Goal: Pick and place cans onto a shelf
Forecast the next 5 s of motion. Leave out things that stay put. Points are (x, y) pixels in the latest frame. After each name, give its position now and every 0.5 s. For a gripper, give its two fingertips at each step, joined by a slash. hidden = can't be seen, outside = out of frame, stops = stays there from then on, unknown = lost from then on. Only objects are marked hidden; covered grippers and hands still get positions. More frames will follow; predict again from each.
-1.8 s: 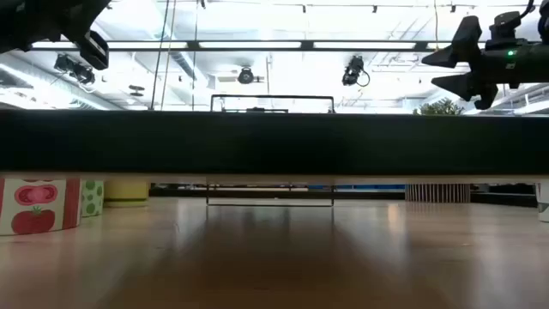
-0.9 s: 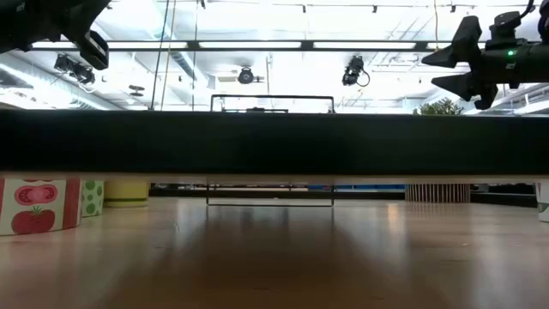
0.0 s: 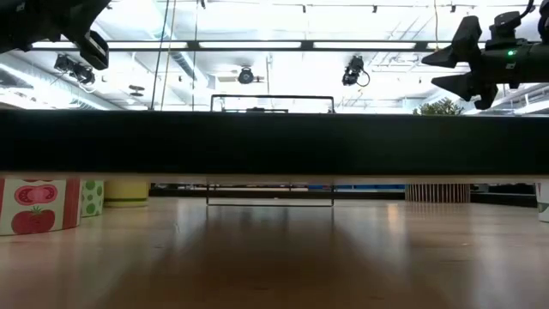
robot's left gripper: outside (129, 7)/(127, 3) (140, 43)/(137, 32) (153, 70)/(152, 55) (136, 101)/(150, 90) (118, 139)/(134, 130) (124, 134)/(139, 122) (161, 99)/(181, 89) (174, 92)/(195, 84) stops
robot's right gripper: (421, 61)/(431, 80) (422, 60)/(431, 79) (419, 52)/(425, 72) (419, 21)/(414, 37) (420, 8)/(411, 25) (407, 19)/(399, 34) stops

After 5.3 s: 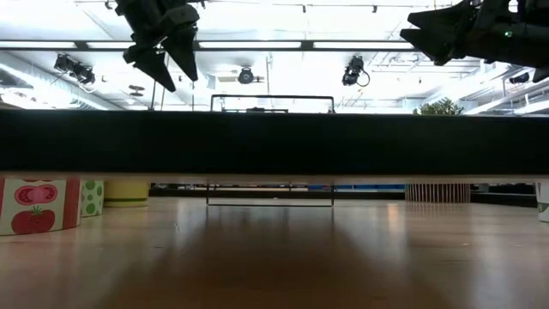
yellow and teal corn can: (125, 173) (125, 173) (125, 173) (125, 173) (125, 173) (126, 173) (128, 173) (130, 173) (132, 169) (134, 164) (150, 133)
robot's left gripper: (175, 92)/(197, 82) (169, 96)/(187, 82) (134, 110)/(144, 92) (131, 119)/(143, 108) (110, 132)/(125, 126) (98, 140)/(117, 135) (101, 141)/(121, 137) (110, 146)/(131, 142) (122, 154)/(140, 156) (126, 155)/(142, 156) (149, 118)/(169, 106)
robot's right gripper: (407, 19)/(400, 33) (407, 19)/(400, 33) (406, 19)/(400, 34) (409, 7)/(403, 28) stops

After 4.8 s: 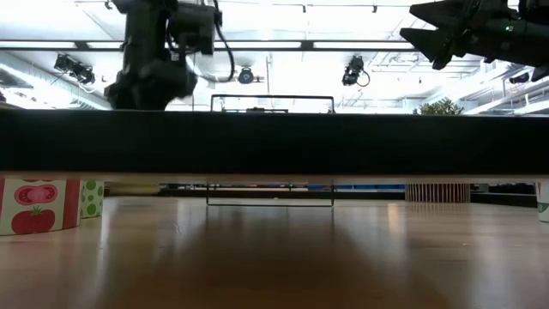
yellow and teal corn can: (135, 160) (173, 91) (225, 91) (267, 110) (285, 119) (285, 121) (283, 123) (286, 124) (295, 123) (299, 123) (299, 123)
robot's left gripper: (132, 141)/(150, 139) (168, 86)/(190, 64) (225, 96)/(252, 75) (255, 116)/(277, 98) (276, 123)/(295, 105) (276, 125)/(294, 109) (275, 125)/(295, 114) (274, 125)/(302, 113) (299, 121)/(327, 105) (310, 118)/(336, 102) (324, 112)/(343, 99)

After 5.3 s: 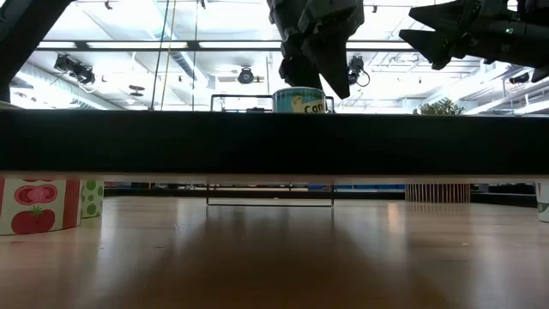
yellow and teal corn can: (299, 123) (299, 123) (299, 123) (299, 123) (299, 123) (299, 123) (306, 128) (310, 131) stops
robot's left gripper: (325, 112)/(345, 98) (344, 97)/(365, 86) (335, 93)/(356, 68) (279, 72)/(280, 40) (258, 72)/(256, 62) (290, 75)/(279, 95) (308, 86)/(300, 117) (310, 92)/(311, 122) (242, 79)/(243, 76) (160, 68)/(162, 64) (64, 106)/(83, 104)
robot's right gripper: (408, 14)/(399, 33) (408, 14)/(399, 33) (408, 14)/(399, 33) (409, 11)/(399, 32) (414, 12)/(396, 35) (401, 24)/(387, 44) stops

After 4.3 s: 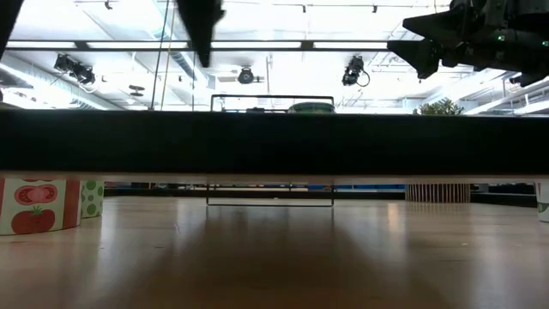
robot's left gripper: (202, 69)/(202, 64) (89, 85)/(104, 83) (53, 115)/(69, 113) (90, 119)/(114, 113) (111, 120)/(147, 117) (131, 118)/(160, 116) (137, 120)/(165, 117) (133, 119)/(160, 119) (106, 125)/(120, 114) (85, 122)/(94, 122) (78, 141)/(88, 144)

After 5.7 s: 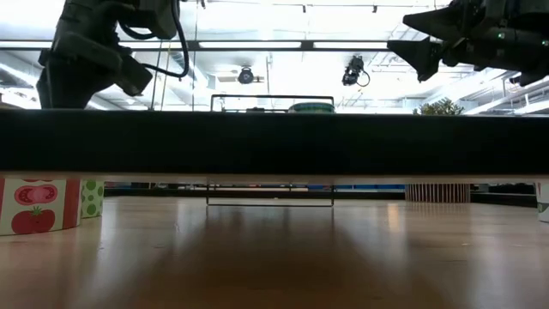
pale yellow can: hidden hidden hidden hidden (107, 128) (151, 128) (194, 128) (222, 128) (227, 130) (230, 130) (232, 130)
robot's left gripper: (53, 140)/(62, 137) (25, 147)/(29, 146) (26, 151)/(34, 154) (30, 152)/(38, 154) (102, 121)/(120, 112) (178, 122)/(204, 98) (200, 115)/(226, 104) (210, 130)/(231, 121) (213, 133)/(236, 123) (225, 131)/(246, 124) (238, 117)/(258, 112)
robot's right gripper: (402, 21)/(387, 44) (400, 27)/(386, 47) (399, 30)/(386, 50) stops

